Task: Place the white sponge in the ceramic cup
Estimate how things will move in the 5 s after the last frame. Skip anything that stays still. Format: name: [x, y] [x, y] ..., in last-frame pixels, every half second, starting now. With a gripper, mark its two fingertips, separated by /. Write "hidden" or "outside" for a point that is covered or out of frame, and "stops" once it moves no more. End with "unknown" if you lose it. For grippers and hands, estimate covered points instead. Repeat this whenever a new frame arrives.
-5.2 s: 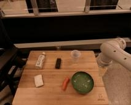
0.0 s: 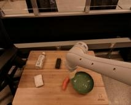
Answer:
robot gripper: [71, 79]/[68, 75] [69, 79]/[65, 75] [66, 79]/[62, 76] [64, 79]/[58, 76] [62, 79]/[55, 76] [59, 79]/[52, 76] [57, 80]/[49, 77] [55, 80]/[45, 77] [52, 80]/[42, 77] [50, 80]/[39, 78] [47, 80]/[35, 78]

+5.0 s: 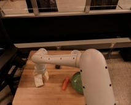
white sponge: [39, 81] [39, 80] [40, 78] [40, 77] [41, 76] [41, 75] [41, 74] [42, 73] [42, 71] [43, 70] [43, 69]
robot gripper: [47, 80]/[35, 78] [47, 79]/[36, 77] [47, 77]/[37, 76] [47, 76]/[37, 74] [47, 75]/[38, 73] [47, 73]/[38, 72] [47, 72]/[39, 71] [47, 71]/[39, 70] [47, 69]/[40, 69] [47, 68]/[41, 68] [47, 67]/[41, 67]

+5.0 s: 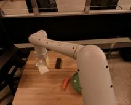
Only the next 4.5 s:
white sponge: [43, 69] [44, 69] [46, 69] [47, 69] [48, 69] [49, 68] [51, 68] [52, 68] stops
robot gripper: [47, 67]/[41, 67] [48, 66]/[42, 66] [49, 66]/[44, 66] [50, 66]/[45, 66] [52, 66]/[46, 66] [53, 66]/[47, 65] [54, 66]/[49, 65] [55, 65]/[50, 65] [55, 66]/[47, 64] [57, 66]/[44, 63]

